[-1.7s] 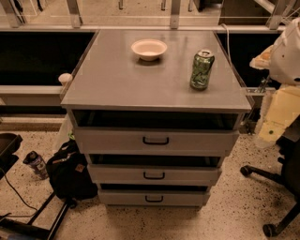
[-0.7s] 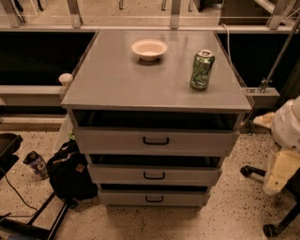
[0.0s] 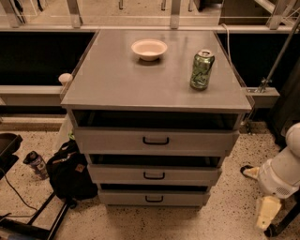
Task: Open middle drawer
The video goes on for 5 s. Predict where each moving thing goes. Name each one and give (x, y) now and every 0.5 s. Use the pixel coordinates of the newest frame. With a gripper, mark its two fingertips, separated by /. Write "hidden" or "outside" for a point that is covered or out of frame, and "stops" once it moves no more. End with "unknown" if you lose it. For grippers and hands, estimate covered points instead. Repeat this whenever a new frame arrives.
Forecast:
robot gripper: (244, 172)/(260, 228) (234, 189)/(248, 237) (231, 192)/(244, 238) (230, 185)/(241, 234) (230, 169)/(236, 219) (229, 161)/(228, 212) (222, 163)/(219, 213) (213, 170)/(211, 219) (206, 176)/(205, 223) (202, 169)/(196, 214) (198, 161)/(193, 207)

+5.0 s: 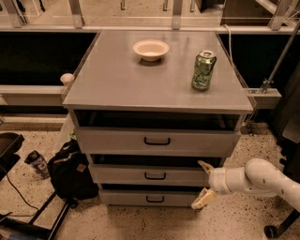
robot gripper: (198, 161)/(193, 207) (197, 160)/(190, 205) (194, 158)/(187, 198) (190, 155)/(182, 190) (187, 157)/(181, 184) (185, 162)/(182, 179) (183, 166)/(182, 174) (183, 166)/(183, 175) (185, 172)/(185, 178) (192, 186)/(192, 190) (202, 211)/(203, 217)

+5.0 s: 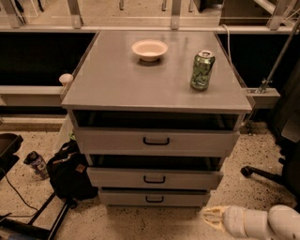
robot gripper: (202, 211)/(203, 217) (202, 211)/(203, 216) (202, 207)/(203, 224) (208, 196)/(206, 236) (211, 185)/(207, 237) (210, 175)/(204, 227) (205, 166)/(198, 214) (199, 162)/(193, 209) (194, 160)/(187, 205) (187, 156)/(179, 199) (180, 153)/(171, 193)

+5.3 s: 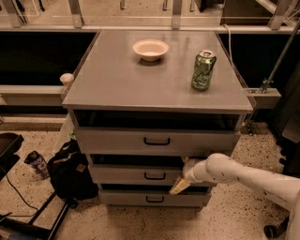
gray drawer with black handle: (155, 168) (155, 168) (155, 168) (155, 171) (154, 173) (154, 173) (154, 173) (154, 174) stops
robot gripper: (180, 153)/(171, 193) (184, 155)/(172, 193) (183, 156)/(172, 189) (178, 162)/(172, 182) (176, 169)/(172, 184) (176, 170)/(172, 184) (175, 171)/(172, 186) (176, 172)/(172, 187) (176, 173)/(172, 187) (176, 175)/(173, 189) (176, 177)/(173, 192)

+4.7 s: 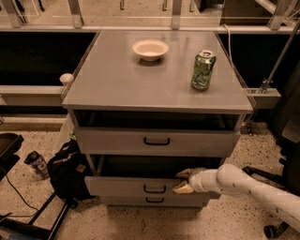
gray drawer with black handle: (154, 176) (154, 177) (154, 179) (154, 180) (154, 183) (153, 185) (153, 187) (153, 187) (153, 188) (153, 191) (153, 193)
robot gripper: (176, 175)/(173, 190) (177, 178)/(174, 192) (177, 181)/(174, 195) (177, 184)/(174, 198) (177, 188)/(175, 203) (178, 193)/(175, 208) (179, 196)/(176, 212) (180, 198)/(177, 214) (181, 200)/(177, 216) (182, 204)/(178, 221) (183, 208)/(179, 225)

